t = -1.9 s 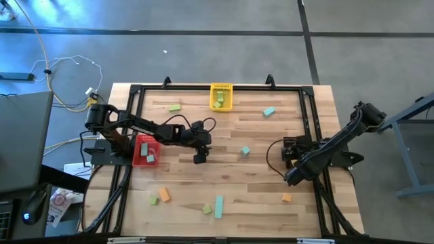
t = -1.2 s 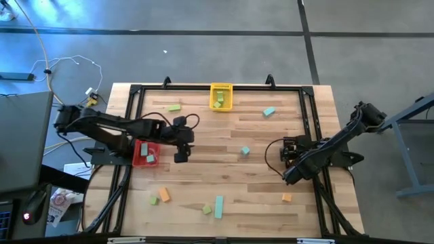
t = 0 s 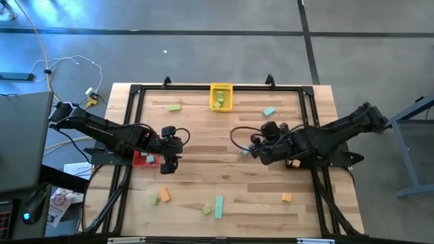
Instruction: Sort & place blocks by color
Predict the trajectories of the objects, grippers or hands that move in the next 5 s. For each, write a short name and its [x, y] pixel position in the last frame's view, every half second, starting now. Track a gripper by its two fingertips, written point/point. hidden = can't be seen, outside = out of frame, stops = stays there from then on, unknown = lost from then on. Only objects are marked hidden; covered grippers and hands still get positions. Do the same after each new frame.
teal cube: [245, 150] [245, 150] hidden hidden hidden hidden hidden hidden [209, 140] [208, 136] [205, 129]
robot's left gripper: [182, 149]/[182, 157] [182, 149]/[182, 157] [182, 149]/[182, 157] [182, 149]/[183, 157] [182, 149]/[183, 157] [182, 149]/[183, 157] [184, 149]/[184, 157] [188, 134]/[189, 142] [195, 130]/[197, 138] [199, 128]/[200, 136] [200, 123]/[202, 132]
robot's right gripper: [252, 136]/[260, 131] [239, 144]/[246, 136] [235, 147]/[242, 139] [240, 149]/[247, 143] [241, 152]/[249, 146] [243, 153]/[248, 150] [241, 152]/[245, 150] [228, 150]/[231, 147] [211, 146]/[213, 142] [204, 137]/[206, 134] [202, 131]/[204, 128]

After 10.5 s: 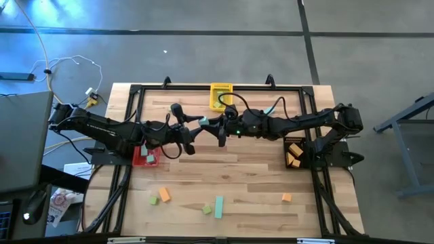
robot's left gripper: [203, 116]/[206, 124] [204, 118]/[206, 126] [204, 118]/[206, 123] [203, 118]/[204, 123] [186, 125]/[187, 130] [166, 135]/[168, 139] [151, 142]/[153, 147] [149, 144]/[151, 149] [148, 147]/[150, 151] stops
robot's right gripper: [202, 127]/[203, 124] [201, 127]/[203, 124] [202, 127]/[203, 124] [201, 127]/[204, 121] [202, 128]/[205, 120] [205, 139]/[209, 131] [219, 161]/[223, 153] [238, 181]/[242, 173] [260, 192]/[267, 185] [275, 199]/[282, 192] [286, 200]/[289, 190]

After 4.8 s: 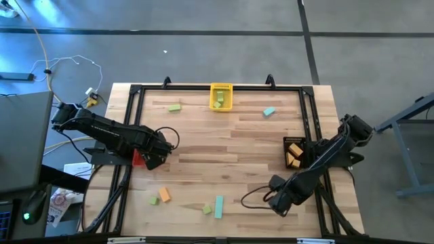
robot's left gripper: [147, 147]/[150, 154] [147, 147]/[150, 154] [150, 147]/[153, 154] [157, 144]/[159, 152] [162, 142]/[164, 150] [164, 139]/[165, 147] [167, 128]/[169, 136] [171, 116]/[174, 123] [174, 106]/[177, 113] [172, 102]/[176, 108] [175, 101]/[178, 107]
robot's right gripper: [283, 202]/[289, 193] [286, 200]/[289, 190] [285, 200]/[287, 190] [286, 201]/[289, 191] [286, 198]/[288, 193] [277, 189]/[280, 185] [281, 160]/[285, 157] [293, 153]/[298, 151] [295, 153]/[300, 151] [291, 153]/[299, 150] [281, 146]/[289, 142]

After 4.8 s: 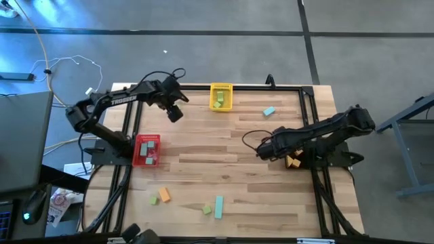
green rectangular block: hidden hidden [174, 108] [174, 108] [174, 108] hidden [193, 106] [208, 102] [218, 96] stops
robot's left gripper: [171, 105]/[175, 111] [176, 99]/[178, 106] [173, 104]/[174, 111] [172, 105]/[173, 111] [173, 108]/[174, 112] [177, 109]/[177, 112] [193, 106]/[193, 109] [207, 104]/[208, 107] [218, 91]/[220, 95] [215, 91]/[218, 96] [213, 93]/[216, 99]
robot's right gripper: [286, 150]/[295, 146] [279, 145]/[288, 141] [278, 145]/[286, 141] [276, 145]/[285, 141] [275, 146]/[283, 142] [268, 149]/[276, 145] [266, 148]/[274, 144] [265, 148]/[273, 144] [264, 148]/[272, 144] [263, 148]/[271, 144] [262, 144]/[270, 140]

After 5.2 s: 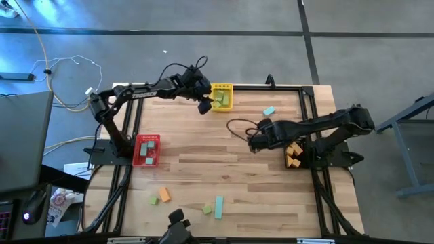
robot's left gripper: [210, 94]/[213, 101] [202, 96]/[204, 104] [193, 120]/[194, 128] [194, 135]/[194, 143] [194, 138]/[194, 146] [194, 138]/[193, 146] [193, 138]/[193, 146] [193, 134]/[193, 142] stops
robot's right gripper: [262, 139]/[270, 135] [260, 126]/[267, 122] [263, 116]/[267, 109] [267, 111]/[266, 102] [270, 111]/[267, 104] [272, 115]/[268, 109] [274, 114]/[270, 108] [273, 116]/[272, 113] [266, 125]/[266, 122] [255, 132]/[255, 128] [226, 138]/[227, 134]

